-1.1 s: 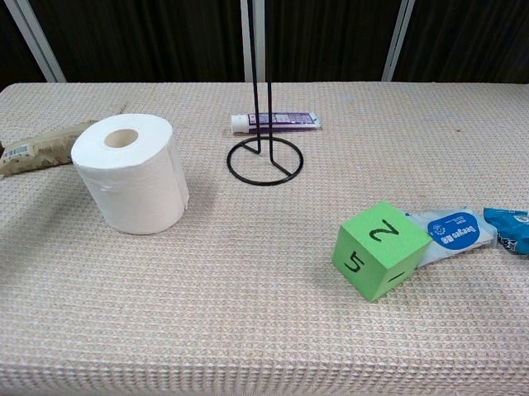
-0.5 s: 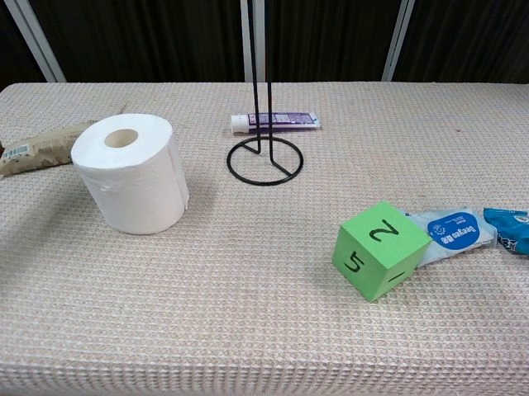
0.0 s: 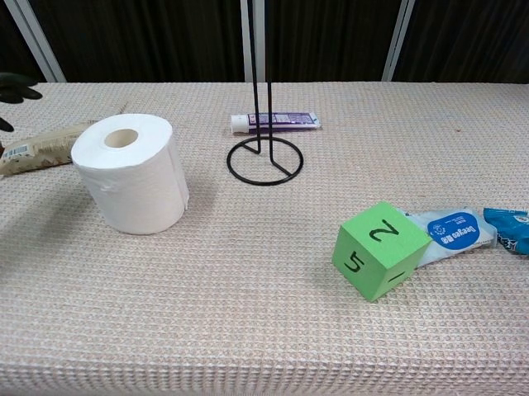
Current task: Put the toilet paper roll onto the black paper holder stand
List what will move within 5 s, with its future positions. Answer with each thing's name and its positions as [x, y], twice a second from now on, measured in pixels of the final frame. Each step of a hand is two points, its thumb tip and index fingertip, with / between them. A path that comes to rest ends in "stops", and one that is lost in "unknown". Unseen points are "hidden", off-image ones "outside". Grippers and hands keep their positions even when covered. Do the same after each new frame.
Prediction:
white toilet paper roll: [132, 174] [132, 174] [132, 174] [131, 175] [121, 114] [109, 0] hidden hidden hidden [237, 0] [246, 3]
five-fingered robot hand: [12, 130]/[36, 82] [79, 177]/[95, 100] [126, 197]/[134, 104] [130, 200]/[141, 101] [125, 196]/[141, 114] outside outside outside outside outside outside

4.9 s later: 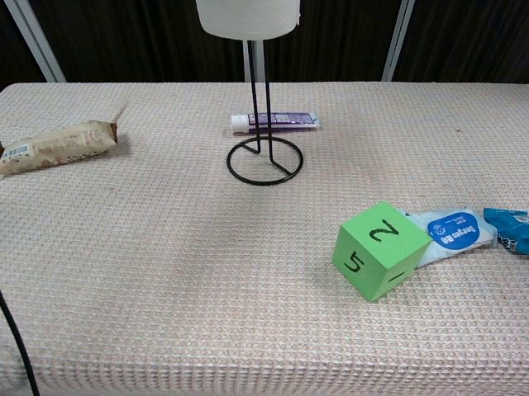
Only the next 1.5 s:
white toilet paper roll: [246, 0] [246, 14] [269, 121] [271, 126]
five-fingered robot hand: outside [248, 16]/[258, 0] [235, 0]/[248, 0] outside

